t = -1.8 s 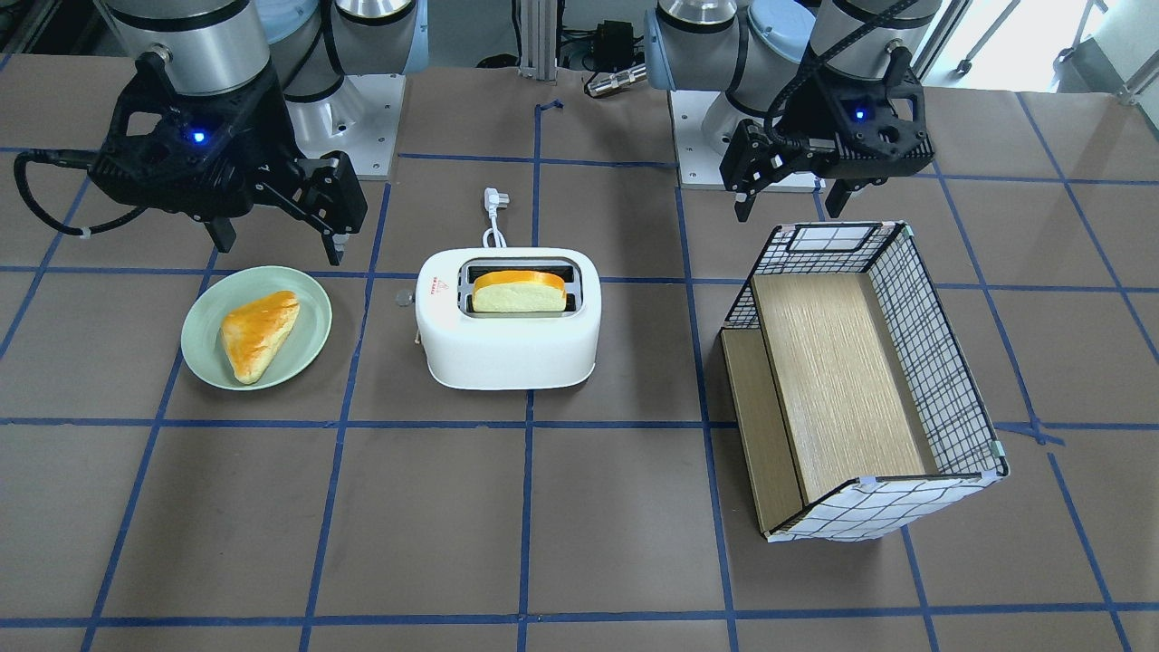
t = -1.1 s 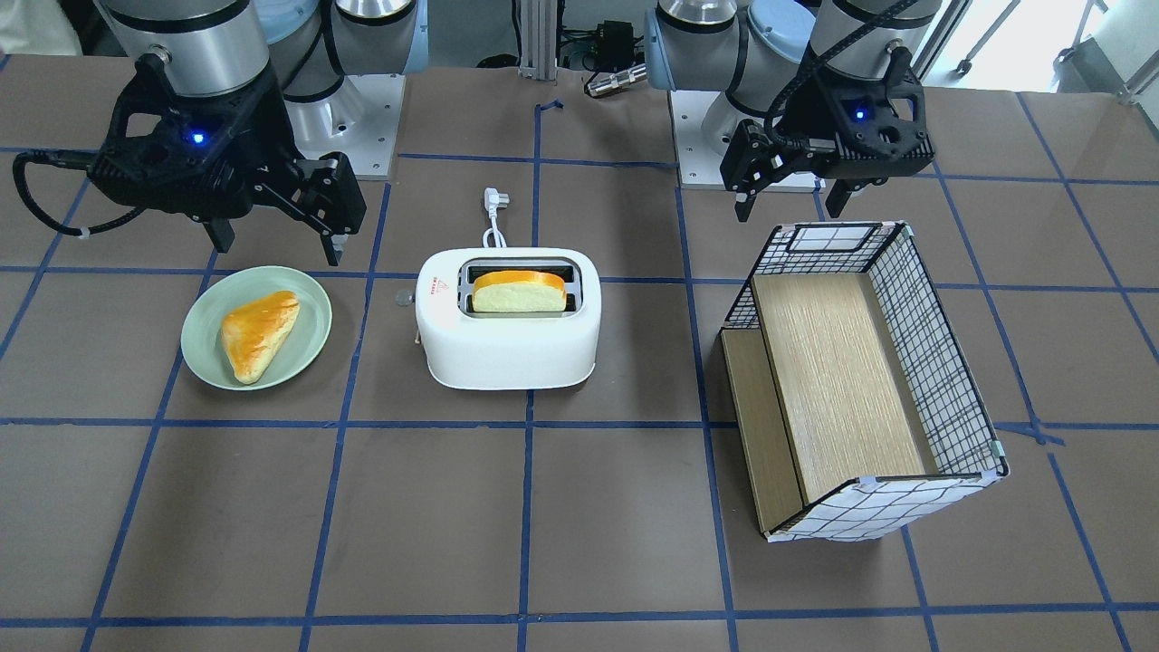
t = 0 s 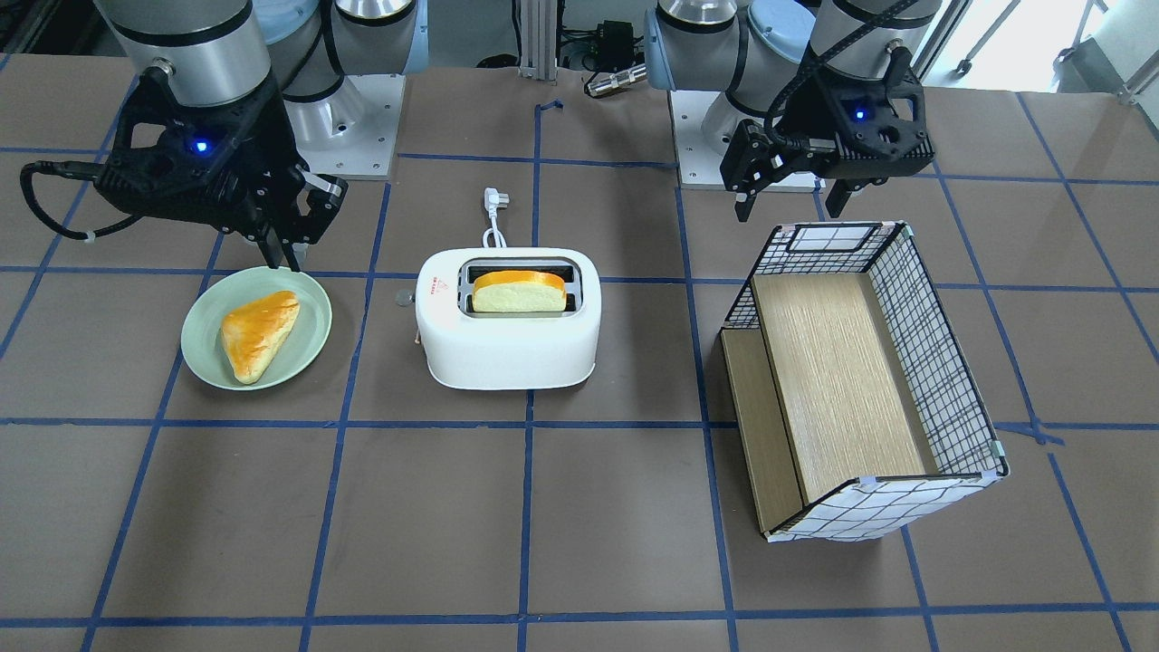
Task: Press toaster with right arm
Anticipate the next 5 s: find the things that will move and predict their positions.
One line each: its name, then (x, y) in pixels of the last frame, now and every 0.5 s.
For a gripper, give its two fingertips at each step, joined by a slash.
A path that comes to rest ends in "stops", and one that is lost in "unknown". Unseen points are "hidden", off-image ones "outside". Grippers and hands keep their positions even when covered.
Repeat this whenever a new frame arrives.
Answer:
robot's right gripper: (301, 265)/(277, 262) (284, 273)/(283, 273) (320, 276)/(320, 276) (368, 278)/(367, 278) (386, 274)/(386, 274) (386, 273)/(386, 274) (399, 274)/(398, 274) (402, 286)/(401, 286) (404, 290)/(403, 290) (405, 301)/(405, 301) (408, 307)/(408, 307)

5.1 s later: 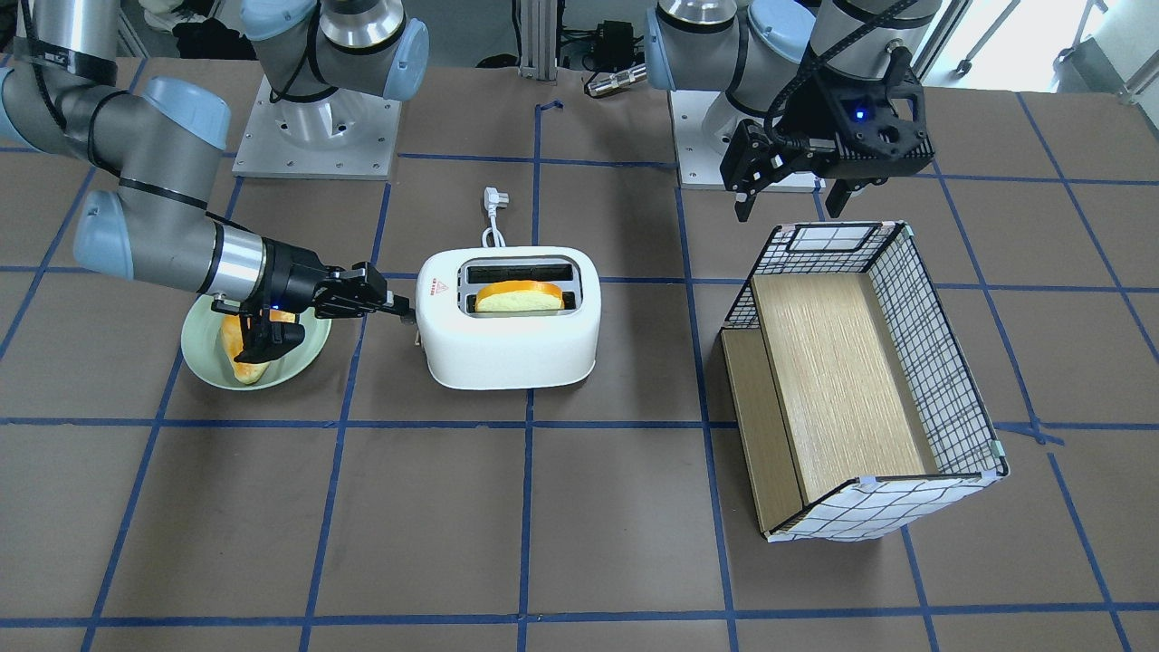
robot's right gripper: (408, 308)/(408, 308) (410, 312)/(410, 312) (409, 312)/(409, 312) (401, 309)/(401, 309) (365, 317)/(365, 317) (298, 306)/(298, 306) (239, 269)/(239, 269) (249, 269)/(248, 269) (249, 278)/(248, 278) (286, 281)/(212, 276) (305, 275)/(204, 270)

